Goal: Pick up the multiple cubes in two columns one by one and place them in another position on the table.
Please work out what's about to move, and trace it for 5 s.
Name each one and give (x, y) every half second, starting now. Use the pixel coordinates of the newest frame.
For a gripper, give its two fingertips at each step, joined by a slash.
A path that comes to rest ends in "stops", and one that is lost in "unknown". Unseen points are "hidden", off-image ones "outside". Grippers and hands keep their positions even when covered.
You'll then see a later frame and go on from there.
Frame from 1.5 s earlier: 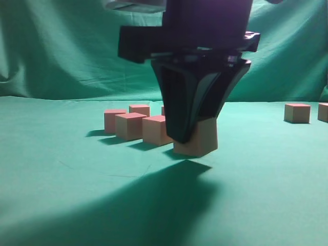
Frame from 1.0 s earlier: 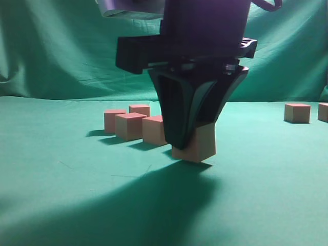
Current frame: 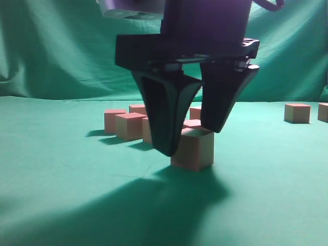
pink cube: (297, 113) (297, 113) (297, 113) (297, 113) (297, 113) (297, 113) hidden hidden hidden (132, 34) (126, 100)
black gripper: (164, 153)/(212, 131) (203, 120)/(250, 104) (242, 87)/(288, 78) (281, 54)/(326, 51) (277, 88)/(320, 86) (272, 118)/(314, 116) outside outside outside (105, 52)/(137, 43) (101, 120)/(131, 107)

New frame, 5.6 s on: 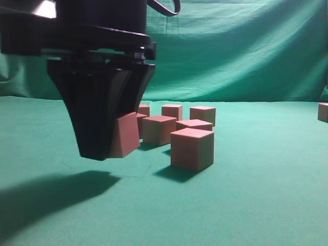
pink cube: (117, 135) (131, 152) (129, 153) (130, 152) (131, 153) stops
black gripper: (94, 158)/(123, 142) (111, 175)/(136, 157) (110, 176)/(134, 157) (113, 176)/(135, 157) outside outside outside outside outside (321, 104)/(327, 103) (322, 116)/(327, 115)

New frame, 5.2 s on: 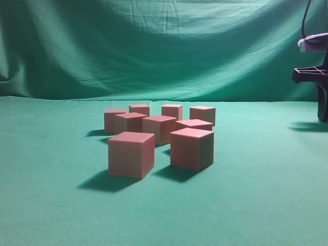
pink cube: hidden hidden hidden hidden (59, 56) (67, 100) (75, 143) (78, 147) stops
black gripper: (322, 121)/(327, 120) outside outside outside (36, 74)/(89, 75) (47, 119)/(93, 112) (58, 165)/(97, 150) (53, 171)/(105, 148) (42, 177)/(112, 143) outside outside

